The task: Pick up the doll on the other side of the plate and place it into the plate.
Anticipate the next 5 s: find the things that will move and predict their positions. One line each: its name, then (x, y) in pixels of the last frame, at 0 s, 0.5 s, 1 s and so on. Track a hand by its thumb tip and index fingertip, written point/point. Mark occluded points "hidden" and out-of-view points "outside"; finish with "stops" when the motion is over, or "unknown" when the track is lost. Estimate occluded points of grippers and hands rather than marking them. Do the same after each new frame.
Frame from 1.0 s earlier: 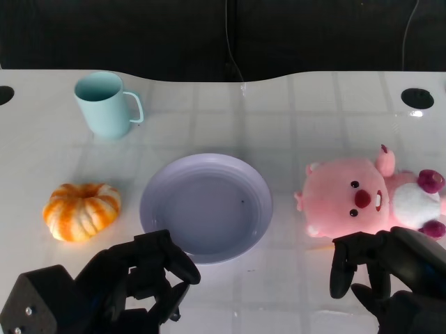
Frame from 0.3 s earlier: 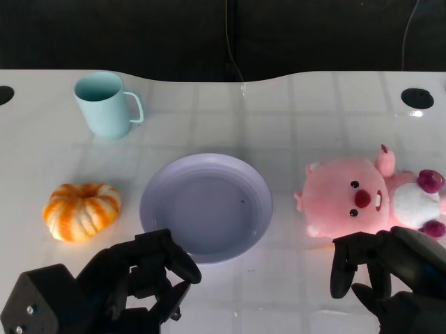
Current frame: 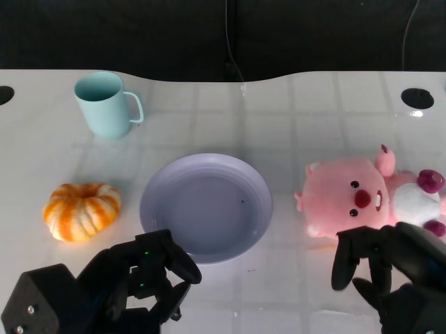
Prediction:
pink plush doll: (372, 201) (372, 201) (372, 201) (372, 201) (373, 199) (372, 193) (369, 186) (367, 185) (366, 169) (336, 123) (287, 118)
right robot hand: (354, 280)/(338, 287) (358, 231)/(333, 194) (390, 223)/(385, 126) (392, 225)/(384, 146) (387, 219)/(381, 159) (381, 209)/(377, 161) (377, 202)/(373, 158) (377, 203)/(369, 156) (378, 185)/(369, 133) (352, 139)/(343, 82) (306, 130)/(291, 71)

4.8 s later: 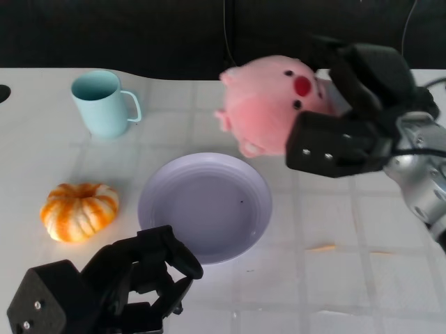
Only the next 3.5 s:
pink plush doll: (301, 110) (266, 130) (231, 150) (196, 170) (201, 176) (206, 181) stops
left robot hand: (190, 279)/(201, 276) (194, 280)/(204, 277) (197, 281)/(207, 278) (200, 282)/(210, 279) (200, 282)/(211, 279) (201, 282)/(211, 280) (199, 281)/(210, 279) (197, 280)/(207, 277)
right robot hand: (321, 123)/(307, 63) (285, 141)/(268, 85) (249, 158)/(229, 107) (213, 175)/(190, 129) (235, 192)/(208, 139) (257, 210)/(226, 149) (297, 236)/(270, 198) (349, 269)/(332, 274)

